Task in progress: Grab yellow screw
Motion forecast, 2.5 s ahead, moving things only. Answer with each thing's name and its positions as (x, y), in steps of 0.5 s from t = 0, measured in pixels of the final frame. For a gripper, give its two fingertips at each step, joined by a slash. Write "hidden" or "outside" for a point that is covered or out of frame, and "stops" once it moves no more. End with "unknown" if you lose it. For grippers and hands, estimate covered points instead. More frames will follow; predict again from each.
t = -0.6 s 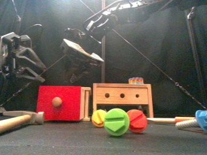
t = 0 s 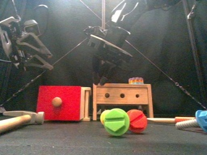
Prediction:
left gripper: (52, 56)/(53, 68) (78, 70)/(80, 79) (94, 94)/(92, 97) (106, 109)/(102, 109) (115, 112)/(111, 112) (123, 115)/(118, 115)
right gripper: (95, 84)/(102, 85) (127, 95)/(134, 96) (139, 91)/(145, 92) (144, 91)/(149, 92) (147, 93)/(152, 95) (149, 95)/(155, 97)

